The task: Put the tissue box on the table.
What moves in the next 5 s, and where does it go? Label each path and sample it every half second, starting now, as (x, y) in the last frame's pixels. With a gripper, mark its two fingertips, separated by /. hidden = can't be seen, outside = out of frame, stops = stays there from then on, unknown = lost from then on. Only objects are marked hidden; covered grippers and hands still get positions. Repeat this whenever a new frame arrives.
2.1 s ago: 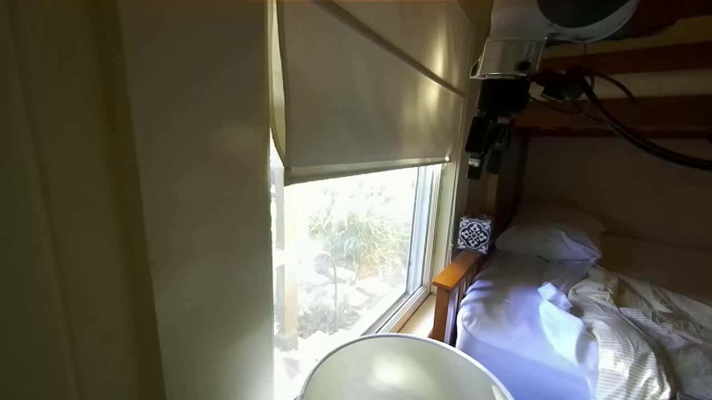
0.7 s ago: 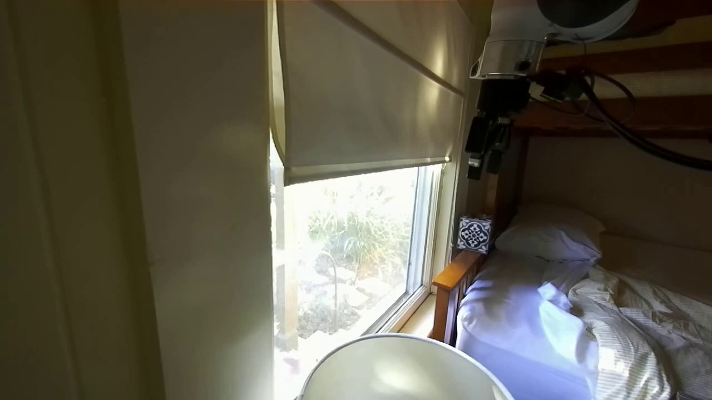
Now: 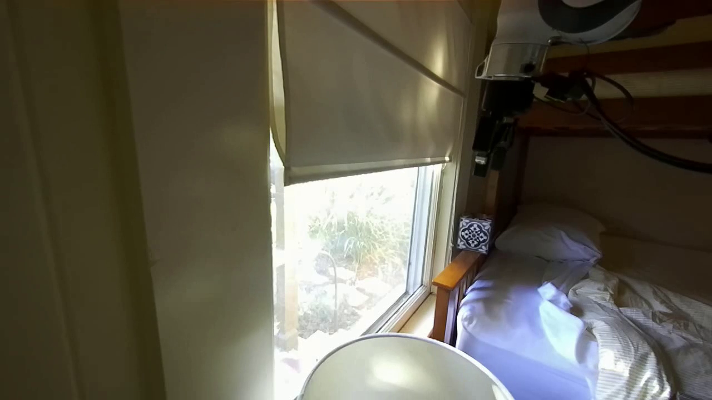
gripper: (495, 169)/(479, 175) (531, 170)/(523, 175) (573, 172)/(559, 179) (571, 173)/(556, 180) (560, 183)/(540, 192) (540, 185)/(524, 196) (539, 185)/(524, 196) (512, 199)/(499, 209) (505, 205)/(498, 214) (494, 202)/(486, 211) (483, 216)/(476, 225)

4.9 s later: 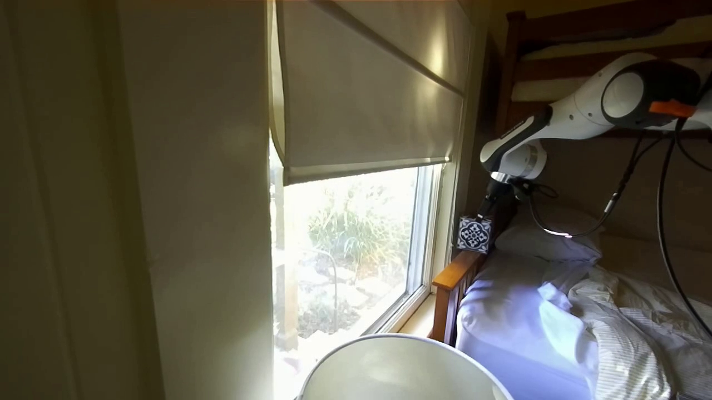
black and white patterned tissue box: (475, 233) (475, 233) (475, 233) (476, 234) (482, 233) (490, 225) (483, 238) (483, 267) (476, 279) (465, 292) (450, 317)
gripper: (485, 214)/(478, 222) (477, 216)/(471, 225) (473, 221)/(469, 228) (472, 227)/(470, 229) (477, 226)/(477, 227) (486, 215)/(486, 215) (476, 227)/(475, 227) (476, 259)/(476, 259) (464, 276)/(464, 276) (462, 276)/(462, 276) (445, 304)/(445, 305)

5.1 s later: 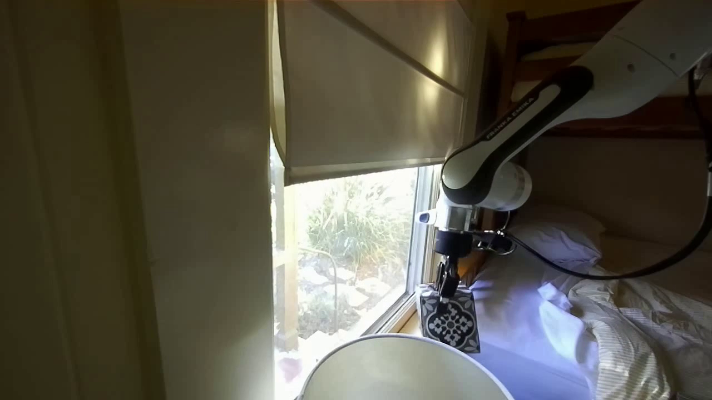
black and white patterned tissue box: (448, 320) (440, 357) (440, 374) (439, 382) hidden hidden hidden hidden hidden hidden hidden
gripper: (442, 311)/(442, 312) (439, 358)/(440, 358) (443, 380)/(443, 381) (441, 381)/(441, 381) (409, 398)/(408, 399) outside outside outside outside outside outside

